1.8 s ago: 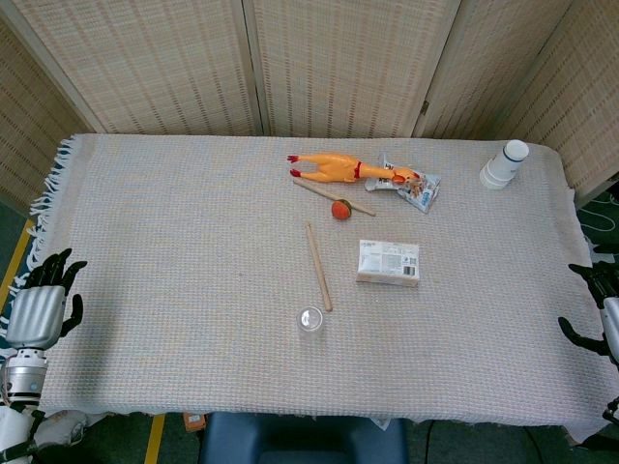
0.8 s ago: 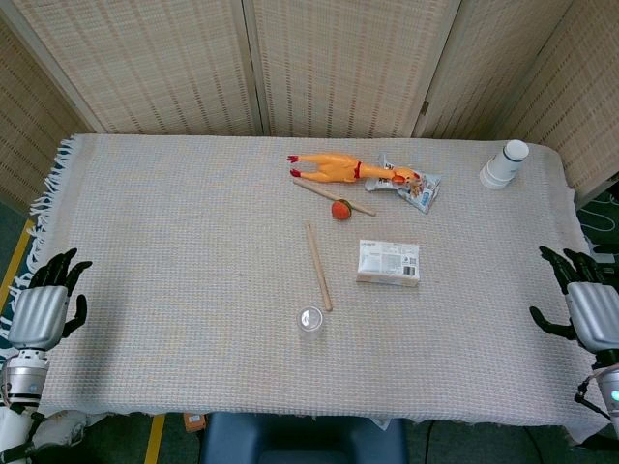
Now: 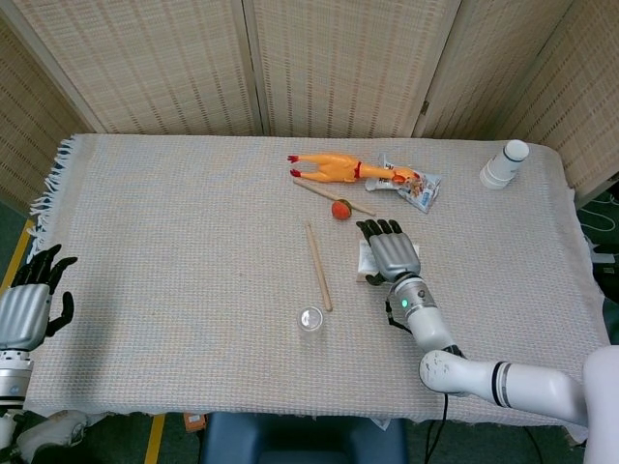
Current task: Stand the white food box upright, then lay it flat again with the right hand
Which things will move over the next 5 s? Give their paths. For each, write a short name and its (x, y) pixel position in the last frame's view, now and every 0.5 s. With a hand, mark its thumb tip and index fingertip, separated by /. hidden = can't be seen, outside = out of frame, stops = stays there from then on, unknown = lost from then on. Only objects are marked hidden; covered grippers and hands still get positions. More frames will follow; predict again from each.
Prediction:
white and peach box: (388, 263) (388, 263) (390, 266) (381, 264) (395, 243) (428, 241) (404, 248) (407, 260) (410, 268) (415, 271) (418, 273)
right robot hand: (367, 276)/(356, 222) (376, 279)/(368, 227) (371, 279)/(367, 241) (366, 272)/(366, 235) (395, 248)/(404, 210) (430, 248)/(442, 209) (406, 254)/(414, 217) (411, 267)/(418, 230) (416, 278)/(420, 238) (423, 287)/(424, 237) (432, 299)/(434, 234)

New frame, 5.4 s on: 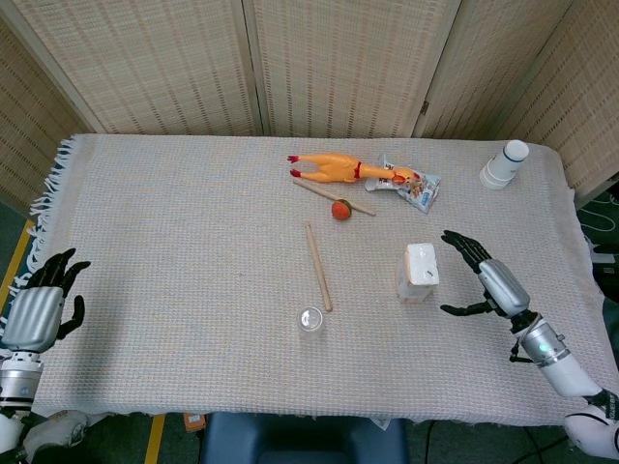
white and peach box: (418, 273) (418, 273) (418, 273) (418, 273) (418, 273) (417, 273) (417, 271) (411, 261) (406, 244) (411, 238) (402, 240)
right robot hand: (441, 307)/(442, 237) (442, 302)/(429, 233) (433, 300)/(418, 234) (423, 295)/(411, 231) (414, 295)/(400, 231) (415, 293)/(404, 236) (414, 287)/(405, 241) (411, 274)/(404, 231) (413, 259)/(413, 215) (427, 252)/(432, 211) (422, 256)/(427, 215)

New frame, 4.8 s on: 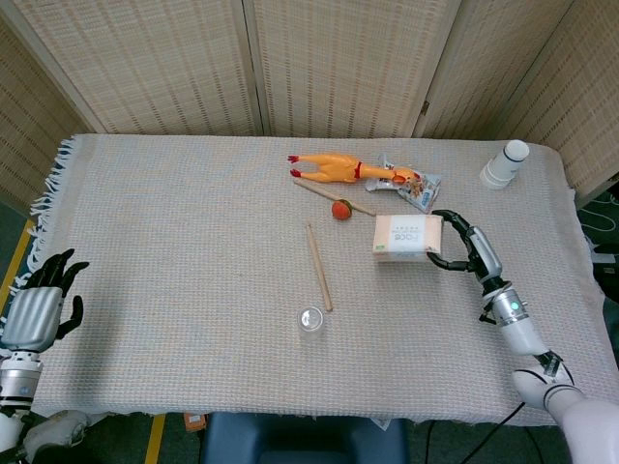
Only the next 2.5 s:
white and peach box: (407, 238) (394, 244) (392, 250) (392, 257) (390, 263) (390, 266)
right robot hand: (427, 253)/(431, 212) (415, 259)/(419, 220) (410, 263)/(415, 225) (410, 269)/(413, 233) (409, 280)/(410, 241) (416, 284)/(420, 226)

